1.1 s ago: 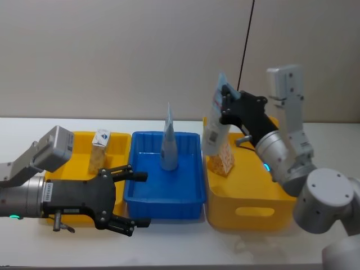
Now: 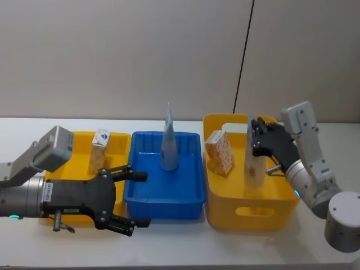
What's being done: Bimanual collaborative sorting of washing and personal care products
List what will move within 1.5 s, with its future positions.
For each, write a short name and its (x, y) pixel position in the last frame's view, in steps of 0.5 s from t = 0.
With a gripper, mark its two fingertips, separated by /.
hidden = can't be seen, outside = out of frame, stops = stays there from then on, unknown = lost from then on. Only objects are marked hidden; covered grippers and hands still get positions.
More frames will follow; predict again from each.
white and light blue tube: (255, 154) (260, 196) stops
robot's right gripper: (254, 121)/(257, 120) (244, 131)/(261, 123) (223, 124)/(255, 111) (205, 121)/(235, 106)

